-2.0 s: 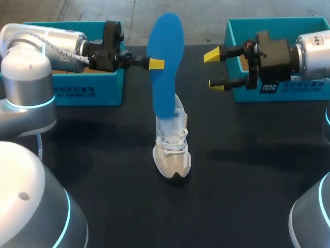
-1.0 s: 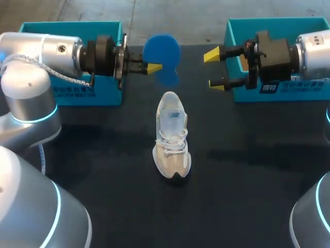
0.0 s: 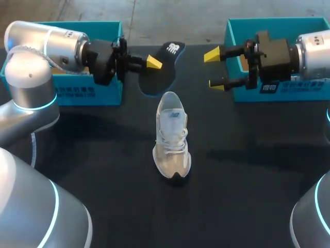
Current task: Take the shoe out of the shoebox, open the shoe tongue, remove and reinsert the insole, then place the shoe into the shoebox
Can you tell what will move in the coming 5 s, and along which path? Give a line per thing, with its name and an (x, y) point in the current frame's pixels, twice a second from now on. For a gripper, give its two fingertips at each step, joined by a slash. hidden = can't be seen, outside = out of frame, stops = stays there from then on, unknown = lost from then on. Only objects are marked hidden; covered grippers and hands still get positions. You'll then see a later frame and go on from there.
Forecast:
black and blue insole: (161, 70) (166, 68) (171, 65) (176, 63) (177, 61) (179, 59) (179, 57) (180, 51) (180, 46) (175, 40) (174, 39)
robot's left gripper: (161, 68)/(161, 69) (162, 66)/(163, 67) (167, 62)/(167, 64) (175, 60)/(175, 62) (178, 57)/(178, 59) (178, 56)/(179, 58) (177, 53)/(179, 63) (157, 50)/(159, 71) (137, 54)/(135, 75) (133, 62)/(126, 81) (133, 61)/(123, 78)
robot's right gripper: (204, 60)/(209, 83) (202, 61)/(207, 84) (188, 57)/(193, 80) (178, 62)/(182, 77) (175, 65)/(178, 74) (178, 69)/(178, 70) (178, 67)/(178, 68) (180, 68)/(181, 69) (180, 62)/(180, 63) (176, 55)/(176, 55) (175, 54)/(176, 55)

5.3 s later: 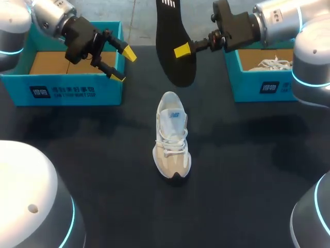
black and blue insole: (174, 39) (175, 39) (177, 39) (170, 43) (168, 47) (167, 52) (167, 60) (166, 68) (166, 73) (167, 75) (168, 77)
robot's left gripper: (134, 60)/(124, 78) (134, 60)/(124, 78) (139, 68)/(126, 87) (146, 77)/(133, 95) (147, 82)/(134, 101) (147, 84)/(135, 103) (146, 86)/(134, 104) (146, 86)/(135, 105) (147, 85)/(136, 104) (152, 85)/(141, 104) (156, 80)/(146, 99)
robot's right gripper: (176, 54)/(176, 55) (176, 54)/(176, 55) (180, 53)/(180, 53) (173, 58)/(173, 58) (169, 67)/(168, 67) (169, 70)/(169, 70) (169, 79)/(169, 79) (165, 85)/(165, 85) (165, 90)/(165, 90) (167, 93)/(167, 92) (167, 94)/(167, 94)

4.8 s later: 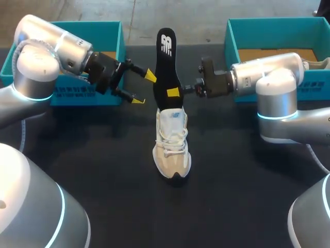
black and blue insole: (168, 76) (167, 78) (167, 79) (166, 79) (166, 82) (167, 87) (168, 93) (169, 95) (170, 96) (170, 98) (170, 101)
robot's right gripper: (167, 93)/(167, 93) (167, 94)/(167, 94) (166, 96)/(166, 95) (167, 94)/(167, 94) (166, 98)/(166, 98) (167, 104)/(167, 104) (168, 110)/(168, 109) (168, 112)/(168, 112) (167, 110)/(167, 109) (166, 102)/(167, 101) (167, 108)/(167, 108)

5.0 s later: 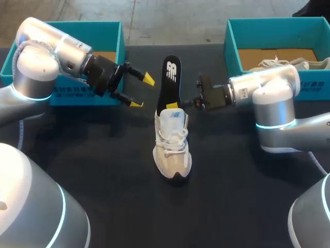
black and blue insole: (170, 101) (171, 105) (171, 106) (171, 107) (170, 113) (169, 118) (170, 117) (169, 118) (169, 122) (170, 126) (170, 128)
robot's right gripper: (167, 108)/(167, 108) (166, 114)/(166, 114) (167, 107)/(167, 106) (167, 103)/(167, 102) (165, 111)/(165, 111) (164, 114)/(165, 114) (167, 106)/(167, 105) (167, 104)/(167, 103) (164, 111)/(164, 111) (164, 115)/(164, 115) (165, 107)/(165, 107)

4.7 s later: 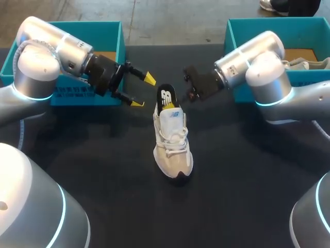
black and blue insole: (170, 128) (169, 128) (169, 132) (170, 136) stops
robot's right gripper: (164, 112)/(164, 112) (165, 106)/(165, 105) (163, 110)/(164, 110) (163, 118)/(163, 118) (162, 114)/(163, 114) (163, 107)/(164, 106) (162, 108)/(162, 108) (161, 116)/(162, 116) (160, 111)/(161, 111) (160, 106)/(161, 105) (160, 100)/(160, 100)

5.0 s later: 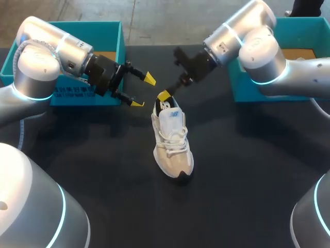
robot's left gripper: (154, 84)/(143, 103) (154, 84)/(143, 103) (154, 84)/(143, 103) (154, 84)/(143, 103) (154, 84)/(143, 103) (154, 84)/(143, 103) (154, 84)/(143, 103) (154, 84)/(143, 103) (150, 79)/(140, 98) (138, 69)/(127, 88) (120, 62)/(108, 81)
robot's right gripper: (160, 100)/(160, 100) (158, 102)/(158, 102) (158, 106)/(158, 105) (157, 104)/(158, 103) (157, 96)/(159, 94) (156, 88)/(156, 88) (163, 87)/(163, 87) (165, 88)/(165, 88) (167, 91)/(167, 91) (166, 97)/(166, 97) (165, 107)/(165, 107)

